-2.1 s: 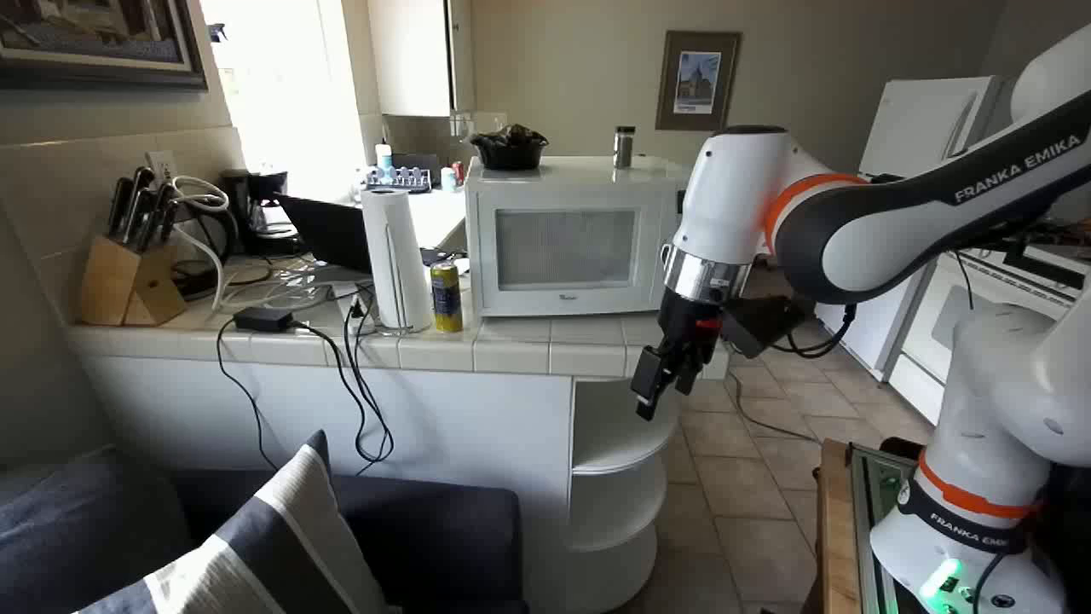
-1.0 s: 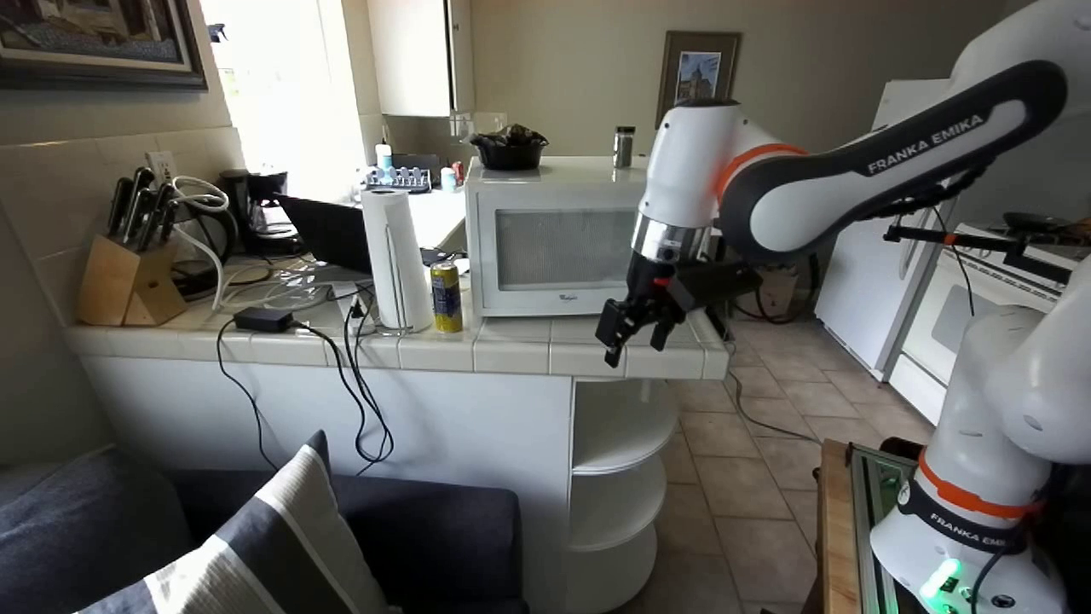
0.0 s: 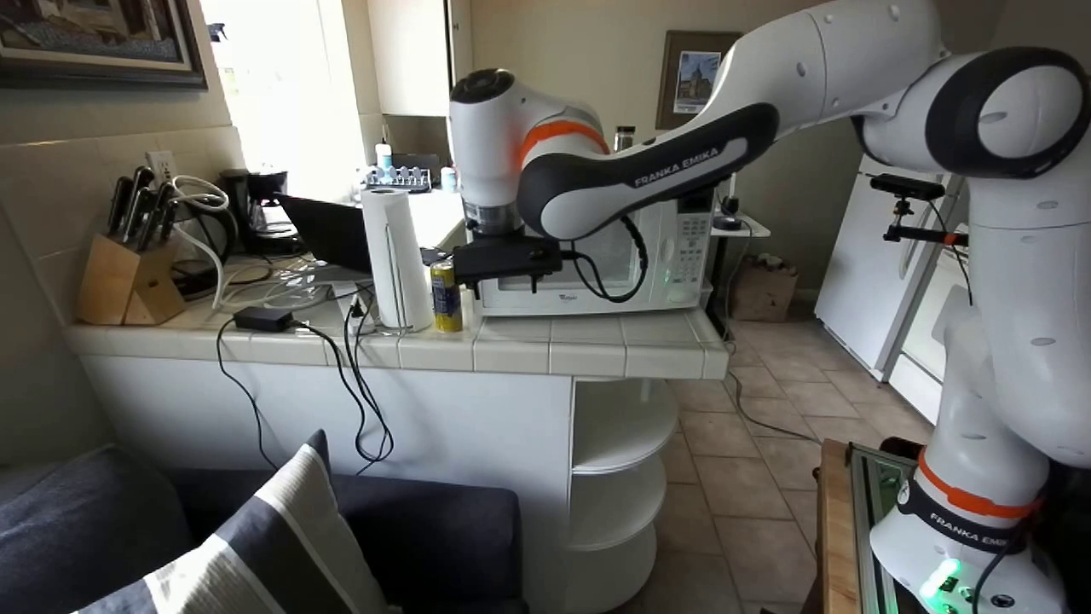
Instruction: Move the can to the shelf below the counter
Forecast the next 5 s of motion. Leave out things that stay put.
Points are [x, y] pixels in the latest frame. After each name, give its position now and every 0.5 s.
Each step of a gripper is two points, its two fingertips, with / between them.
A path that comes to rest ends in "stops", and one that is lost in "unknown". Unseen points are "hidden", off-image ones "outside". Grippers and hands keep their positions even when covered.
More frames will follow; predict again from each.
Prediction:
gripper: [533, 287]/[482, 294] [509, 283]/[459, 287] [509, 281]/[459, 285] [512, 278]/[465, 282] [488, 280]/[444, 280] [473, 280]/[430, 280] [466, 280]/[424, 280] [466, 281]/[425, 282] [467, 280]/[427, 280] [461, 278]/[434, 278] [463, 282]/[436, 282]

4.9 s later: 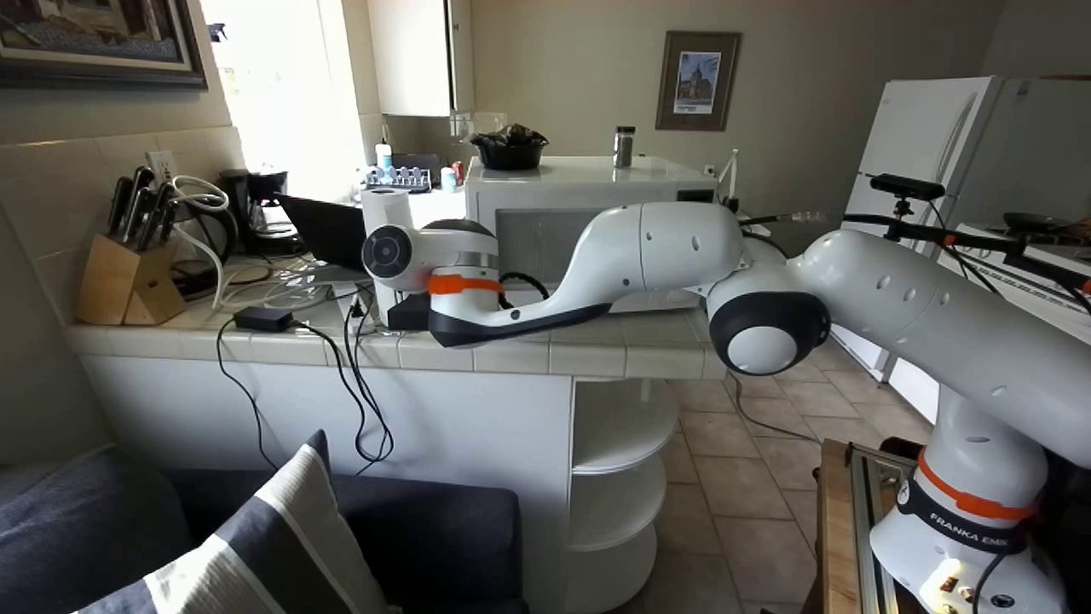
gripper: [462, 280]/[435, 280] [464, 278]/[435, 277] [451, 287]/[420, 286] [444, 340]/[408, 338] [489, 410]/[453, 411] [583, 452]/[551, 456] [580, 454]/[548, 458] [581, 455]/[549, 460] [613, 475]/[582, 476] [645, 480]/[617, 474] [631, 442]/[605, 437]

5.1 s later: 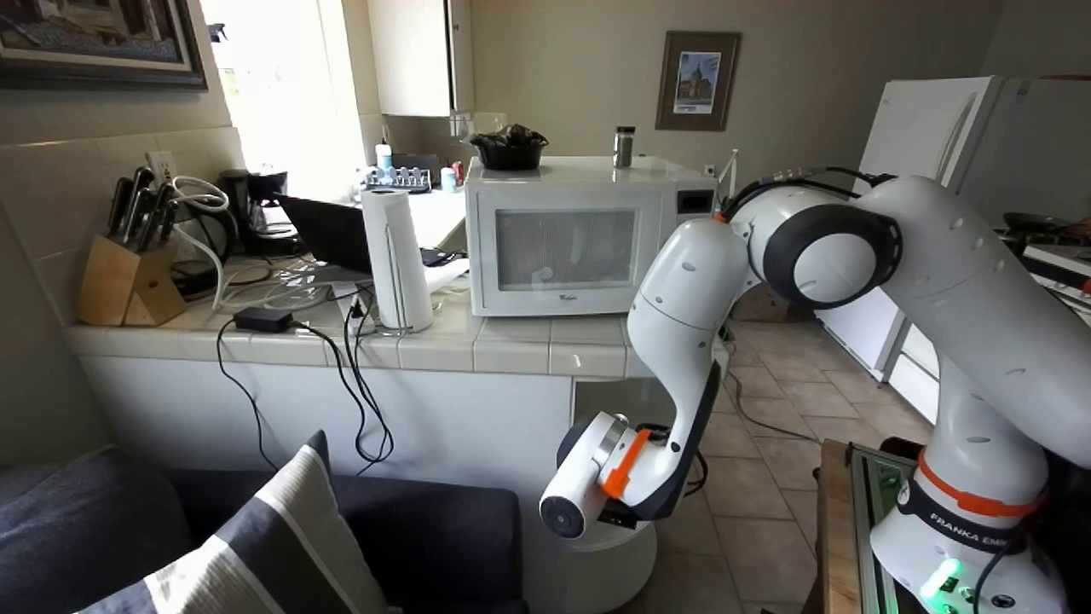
gripper: [629, 435]/[603, 430] [621, 419]/[596, 417] [621, 414]/[596, 414] [617, 410]/[592, 410] [617, 411]/[592, 410] [617, 415]/[592, 414] [626, 420]/[592, 417] [629, 422]/[592, 418] [613, 436]/[574, 435] [618, 471]/[578, 476] [661, 479]/[621, 489]

